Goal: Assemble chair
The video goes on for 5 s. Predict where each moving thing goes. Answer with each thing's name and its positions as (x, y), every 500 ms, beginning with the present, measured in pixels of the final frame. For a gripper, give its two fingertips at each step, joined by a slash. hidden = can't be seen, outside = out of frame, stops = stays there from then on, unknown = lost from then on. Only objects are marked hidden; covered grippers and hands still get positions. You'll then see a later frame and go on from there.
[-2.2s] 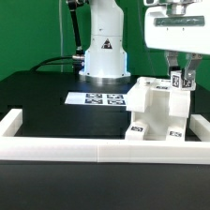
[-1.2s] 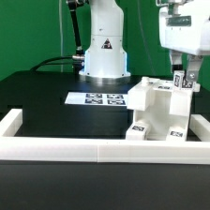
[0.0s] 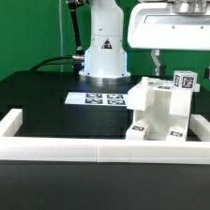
white chair assembly: (162, 110) (160, 110) (157, 110) (158, 110) (158, 110) (158, 110) (158, 109) stops
white tagged cube nut: (185, 80) (183, 80) (180, 80) (179, 80) (179, 81) (179, 81) (179, 81) (179, 81) (179, 81) (179, 81) (177, 81)
gripper: (166, 75)/(204, 77) (162, 76)/(199, 78) (172, 76)/(188, 77) (171, 76)/(187, 78) (172, 77)/(186, 78) (173, 77)/(183, 79) (169, 75)/(188, 79) (165, 76)/(199, 79) (164, 76)/(203, 78) (162, 76)/(200, 78) (165, 76)/(189, 77)

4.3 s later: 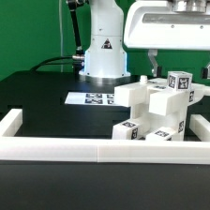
white chair assembly: (158, 109) (157, 109) (156, 109) (156, 109) (157, 109) (162, 109) (165, 108) stops
white tagged cube nut: (179, 81) (178, 81) (177, 82) (175, 82) (175, 82) (177, 83) (179, 82) stops
gripper: (162, 76)/(201, 78) (159, 76)/(195, 77) (168, 76)/(185, 77) (167, 76)/(184, 78) (167, 77)/(181, 79) (170, 78)/(181, 79) (173, 78)/(181, 80) (167, 65)/(187, 66) (164, 61)/(184, 62) (166, 60)/(189, 61) (164, 59)/(192, 59)

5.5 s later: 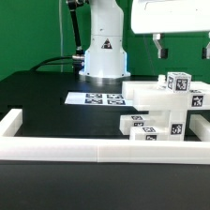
gripper: (167, 58)/(202, 58) (165, 60)/(201, 59) (157, 65)/(190, 64) (154, 66)/(186, 66) (149, 68)/(178, 68) (147, 79)/(175, 80) (153, 93)/(180, 96) (153, 96)/(180, 99) (151, 104)/(178, 108) (158, 106)/(171, 108) (159, 106)/(170, 108)

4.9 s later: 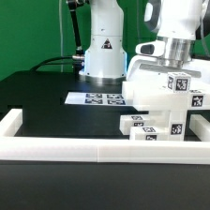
white tagged cube nut: hidden hidden (159, 68) (161, 67) (160, 61) (158, 53) (155, 47) (156, 49) (159, 54) (161, 59) (162, 64)
gripper: (159, 106)/(170, 108) (156, 99)/(168, 101) (155, 75)/(168, 75) (155, 70)/(167, 71) (152, 61)/(165, 62) (152, 57)/(166, 57) (148, 49)/(163, 50) (149, 52)/(165, 53) (155, 59)/(170, 60) (155, 62)/(170, 63) (155, 68)/(170, 69)

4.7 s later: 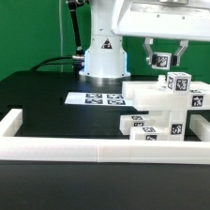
white tagged cube nut: (179, 82) (178, 82) (178, 82) (178, 82) (179, 83) (181, 83) (182, 84) stops
white tagged cube nut: (162, 61) (163, 66) (163, 70) (162, 70) (162, 71) (162, 71) (162, 72) (161, 72) (159, 72) (158, 73) (158, 73)
gripper: (155, 65)/(170, 66) (156, 70)/(171, 71) (157, 73)/(172, 74) (157, 74)/(171, 75) (155, 74)/(170, 75) (157, 72)/(172, 74) (156, 74)/(171, 76) (154, 76)/(170, 77) (154, 76)/(169, 78) (149, 76)/(174, 78) (144, 75)/(179, 79)

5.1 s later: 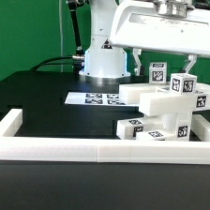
white tagged cube nut: (158, 73) (158, 73) (158, 73) (158, 73) (158, 73) (158, 73) (158, 73) (158, 73) (158, 73) (160, 73) (162, 74)
gripper: (144, 75)/(179, 79) (147, 67)/(181, 71) (143, 67)/(177, 70) (136, 67)/(171, 69) (141, 69)/(176, 72) (142, 69)/(177, 71) (140, 68)/(176, 69) (145, 70)/(169, 70) (149, 69)/(165, 70) (150, 69)/(165, 71) (152, 68)/(164, 72)

